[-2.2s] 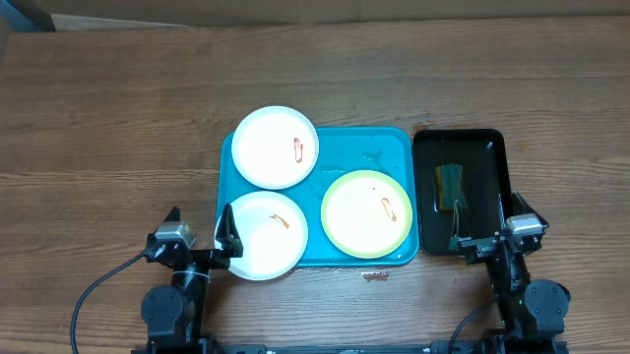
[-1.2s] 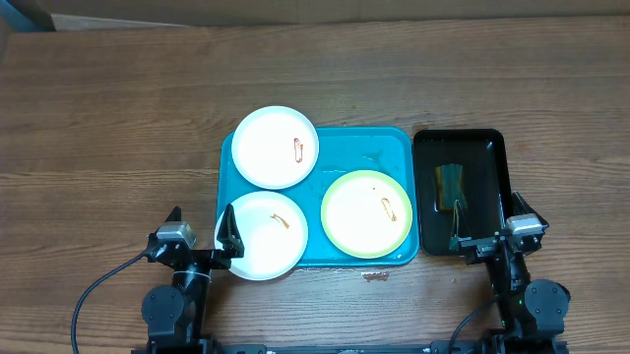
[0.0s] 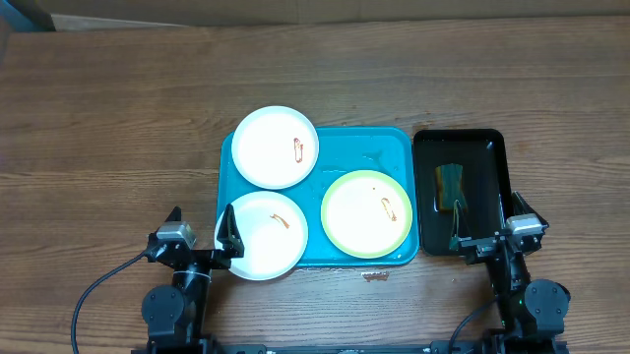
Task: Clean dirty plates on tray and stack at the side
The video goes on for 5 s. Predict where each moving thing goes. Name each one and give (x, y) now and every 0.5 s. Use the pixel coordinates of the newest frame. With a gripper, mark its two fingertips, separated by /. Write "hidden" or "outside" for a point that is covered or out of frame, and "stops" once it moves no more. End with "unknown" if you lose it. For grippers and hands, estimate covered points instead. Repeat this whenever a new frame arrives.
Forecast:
robot's left gripper: (180, 209)/(229, 207) (180, 209)/(229, 207) (180, 209)/(229, 207) (180, 209)/(229, 207) (180, 209)/(229, 207) (180, 209)/(229, 207) (180, 209)/(229, 207) (180, 209)/(229, 207) (173, 206)/(223, 202) (194, 213)/(243, 206) (254, 196)/(277, 190)
robot's right gripper: (458, 202)/(513, 195) (458, 202)/(513, 195) (458, 202)/(513, 195) (458, 202)/(513, 195) (458, 202)/(513, 195) (458, 202)/(513, 194) (459, 202)/(511, 197) (473, 172)/(527, 174) (457, 148)/(507, 157) (453, 157)/(493, 166) (454, 158)/(491, 167)

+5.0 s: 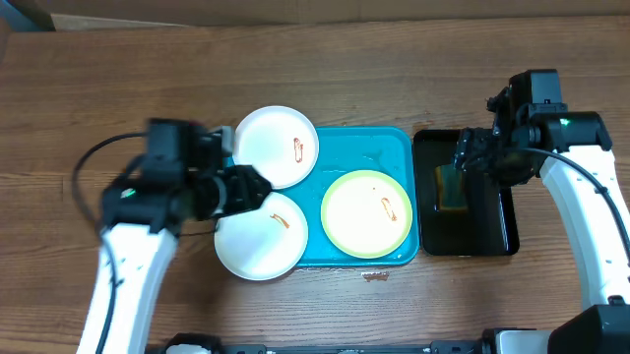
robot's left gripper: (254, 196)/(277, 190) (308, 207)/(328, 207) (317, 210)/(327, 210) (327, 201)/(331, 201) (323, 197)/(338, 198) (320, 198)/(341, 198) stops
robot's right gripper: (454, 158)/(491, 167) (453, 161)/(488, 169) (449, 163)/(480, 170) (443, 182)/(473, 189) (441, 196)/(471, 203) (439, 195)/(468, 202) (443, 178)/(467, 183) (442, 174)/(464, 178) (440, 175)/(465, 180) (438, 176)/(463, 181) (438, 181)/(459, 185)

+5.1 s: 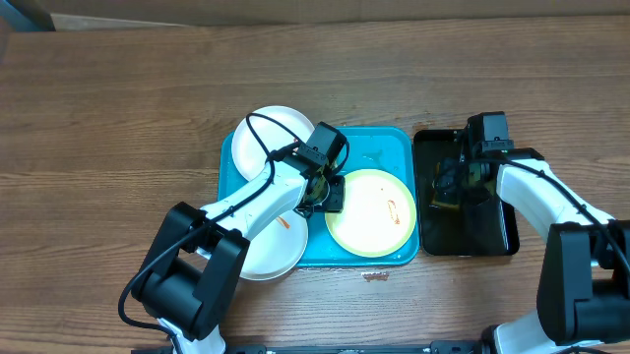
yellow-green plate: (371, 212) (371, 212) (371, 212) (371, 212) (371, 212) (365, 202) (365, 200) (365, 196) stops
green and yellow sponge: (448, 187) (449, 188) (451, 190) (450, 188) (452, 187) (463, 179) (460, 177) (428, 174) (400, 176) (387, 182) (378, 180)
robot's left gripper: (319, 202)/(337, 203) (321, 206)/(331, 206) (318, 205)/(331, 205) (318, 205)/(331, 205) (320, 205)/(329, 205) (319, 201)/(319, 201) stops
robot's right gripper: (438, 181)/(459, 185) (439, 187)/(459, 192) (450, 191)/(451, 191) (439, 185)/(459, 189) (452, 185)/(452, 185) (464, 177)/(464, 177) (463, 175)/(463, 175) (435, 177)/(435, 177) (393, 172)/(393, 172) (392, 182)/(392, 182) (378, 190)/(378, 189)

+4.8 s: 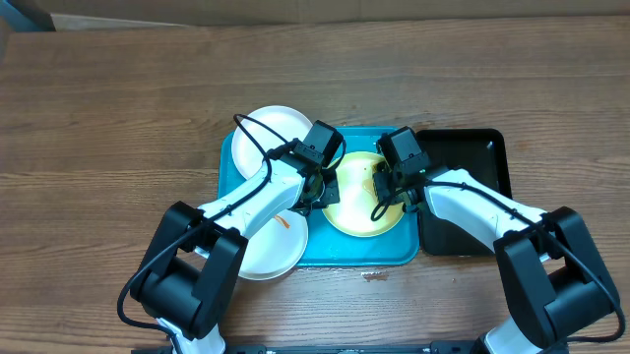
yellow-green plate: (364, 194) (364, 195) (363, 196) (363, 197) (363, 198) (363, 198) (364, 198) (364, 198) (369, 201) (361, 188) (377, 166)
green and yellow sponge: (386, 184) (367, 175) (364, 171) (365, 185) (380, 195) (452, 155) (465, 177) stops
robot's left gripper: (318, 199)/(319, 199) (317, 199)/(317, 199) (318, 199)/(318, 199) (318, 200)/(318, 200) (318, 201)/(318, 201) (314, 202)/(323, 201) (318, 204)/(326, 203) (316, 205)/(328, 204) (323, 203)/(323, 203) (313, 185)/(313, 185) (320, 144)/(320, 144)
robot's right gripper: (390, 185)/(390, 185) (368, 198)/(368, 198) (372, 172)/(372, 172) (370, 187)/(370, 187) (368, 199)/(368, 199) (463, 147)/(463, 147) (463, 174)/(465, 175) (458, 146)/(484, 153) (510, 130)/(550, 156) stops

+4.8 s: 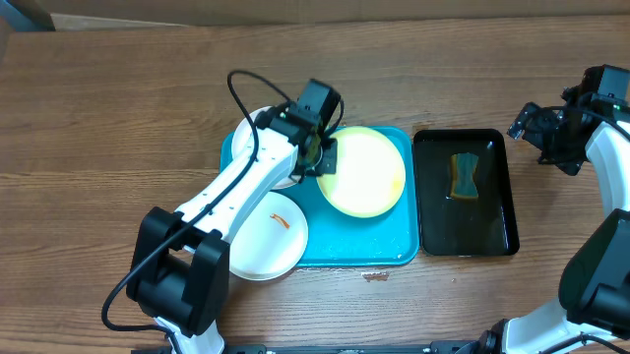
yellow-green plate: (360, 171) (401, 158) (442, 156) (469, 167) (466, 172) (444, 170) (332, 136) (194, 100) (171, 126) (165, 134) (165, 135)
robot's left gripper: (316, 164)/(317, 164) (347, 131)/(348, 131) (401, 142)/(401, 142) (438, 154)/(438, 154) (443, 147)/(443, 147) (418, 162)/(418, 162) (284, 113)/(284, 113) (130, 130)/(130, 130) (126, 153)/(126, 153) (127, 173)/(147, 149) (204, 159)/(228, 149)

